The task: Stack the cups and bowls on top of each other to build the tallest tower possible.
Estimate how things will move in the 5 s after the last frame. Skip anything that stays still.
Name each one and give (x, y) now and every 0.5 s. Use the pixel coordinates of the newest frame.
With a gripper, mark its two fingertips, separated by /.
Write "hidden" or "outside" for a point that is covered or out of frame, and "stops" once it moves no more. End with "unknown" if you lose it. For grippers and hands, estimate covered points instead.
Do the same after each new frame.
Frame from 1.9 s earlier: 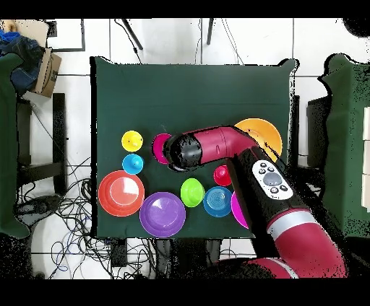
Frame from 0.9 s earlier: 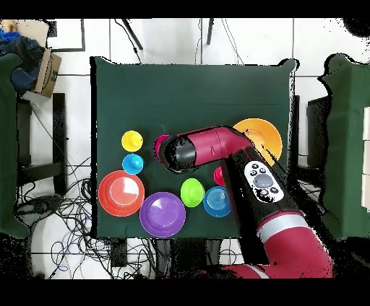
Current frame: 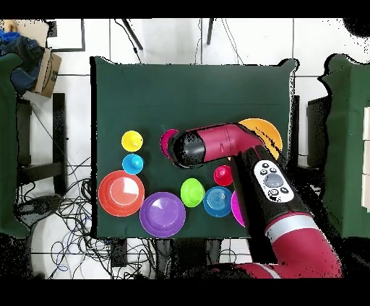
magenta cup: (176, 144) (182, 140) (185, 137) (186, 136) (187, 137) (189, 136) (190, 133) (190, 132) (190, 132) (190, 133) (188, 135)
gripper: (187, 144)/(187, 144) (194, 139)/(194, 139) (196, 137)/(196, 137) (197, 136)/(197, 136) stops

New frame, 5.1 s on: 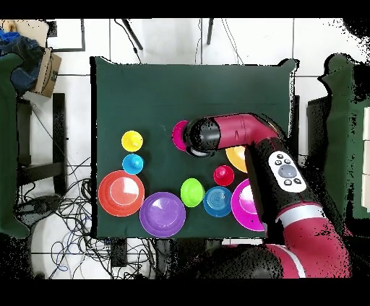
gripper: (198, 136)/(198, 136) (196, 140)/(196, 140) (195, 143)/(195, 143) (195, 143)/(195, 143) (197, 143)/(197, 143) stops

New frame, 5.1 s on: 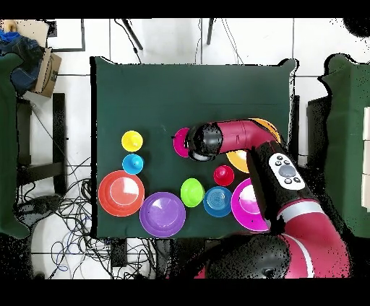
magenta cup: (188, 143) (188, 142) (190, 138) (192, 135) stops
gripper: (198, 143)/(198, 143) (198, 142)/(198, 142) (200, 139)/(200, 139) (203, 134)/(203, 134) stops

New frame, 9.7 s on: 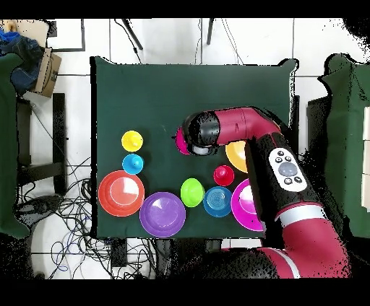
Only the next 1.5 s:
magenta cup: (191, 140) (191, 140) (183, 139) (179, 139)
gripper: (202, 140)/(202, 140) (202, 139)/(202, 139) (194, 137)/(194, 137) (190, 137)/(190, 137)

